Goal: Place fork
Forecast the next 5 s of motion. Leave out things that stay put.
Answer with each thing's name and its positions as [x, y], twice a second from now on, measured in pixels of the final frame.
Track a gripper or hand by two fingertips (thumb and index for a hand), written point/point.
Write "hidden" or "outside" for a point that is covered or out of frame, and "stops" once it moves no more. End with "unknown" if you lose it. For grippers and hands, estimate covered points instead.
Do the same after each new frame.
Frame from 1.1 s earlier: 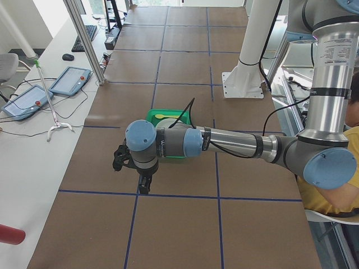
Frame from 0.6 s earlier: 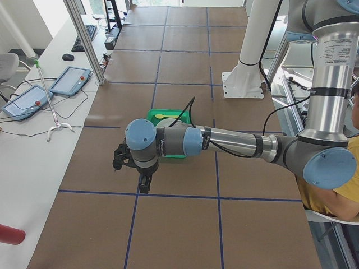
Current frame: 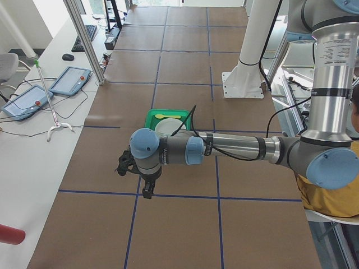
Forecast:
pale green plastic fork: hidden hidden hidden [169, 136] [169, 136] [169, 136] [169, 136] [168, 140] [167, 143] [166, 146] [160, 147]
black robot gripper: [147, 198]/[148, 196] [150, 167]/[152, 164] [156, 153]/[157, 150] [162, 141]/[163, 138] [165, 140]/[166, 137] [166, 140]/[168, 137] [167, 139]/[168, 137] [166, 142]/[167, 140] [165, 145]/[165, 143] [163, 148]/[164, 146] [157, 149]/[158, 147]
hand on the left: outside outside outside [305, 149]/[297, 149] [308, 148]/[300, 148] [308, 148]/[300, 149] [308, 149]/[300, 150] [313, 150]/[305, 150] [318, 150]/[310, 151] [324, 151]/[315, 151] [325, 151]/[316, 150]
hand on the right: outside outside outside [307, 152]/[303, 147] [313, 148]/[311, 144] [311, 150]/[310, 146] [309, 153]/[307, 147] [316, 153]/[312, 144] [323, 153]/[316, 141] [330, 152]/[320, 138] [331, 154]/[319, 140]

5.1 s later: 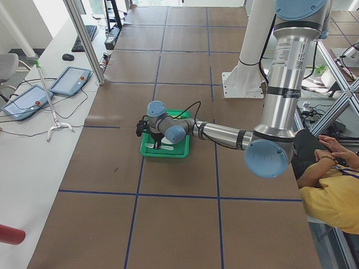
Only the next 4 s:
black robot gripper: [156, 149]/[157, 147] [156, 151]/[157, 149] [151, 162]/[151, 159] [142, 177]/[143, 174] [139, 189]/[140, 185] [139, 198]/[140, 194] [140, 198]/[141, 194] stops
hand on the right: [332, 155]/[319, 140] [325, 151]/[318, 138] outside outside outside outside outside outside outside

